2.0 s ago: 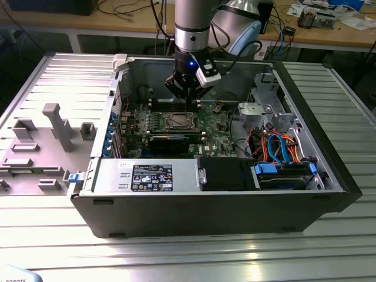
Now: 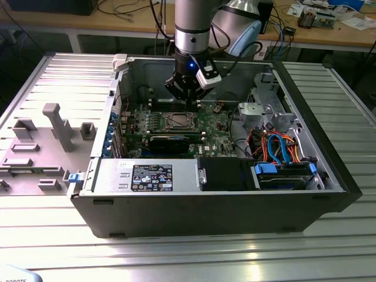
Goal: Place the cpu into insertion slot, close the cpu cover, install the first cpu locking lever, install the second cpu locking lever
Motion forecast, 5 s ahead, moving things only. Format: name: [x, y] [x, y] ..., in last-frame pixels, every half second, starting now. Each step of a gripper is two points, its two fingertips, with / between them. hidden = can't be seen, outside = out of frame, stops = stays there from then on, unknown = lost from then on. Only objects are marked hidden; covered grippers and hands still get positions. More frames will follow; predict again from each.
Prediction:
gripper: [189, 115]/[188, 115] [189, 113]/[188, 113] [189, 113]/[189, 113] [189, 114]/[189, 114] [189, 115]/[189, 115] [189, 118]/[189, 118] [188, 122]/[188, 122] stops

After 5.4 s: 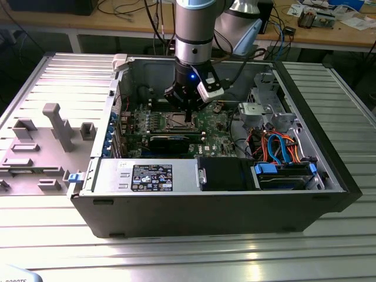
gripper: [188, 125]/[188, 125] [188, 125]/[188, 125] [188, 125]/[188, 125] [188, 125]/[188, 125] [188, 125]/[188, 125] [187, 127]/[187, 127] [185, 127]/[185, 127] [182, 129]/[182, 129] [179, 130]/[179, 130] stops

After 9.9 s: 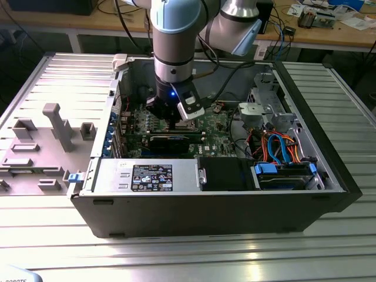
gripper: [173, 131]/[173, 131] [172, 132]/[172, 132] [170, 133]/[169, 133] [169, 132]/[169, 132] [168, 132]/[168, 132] [168, 132]/[168, 132] stops

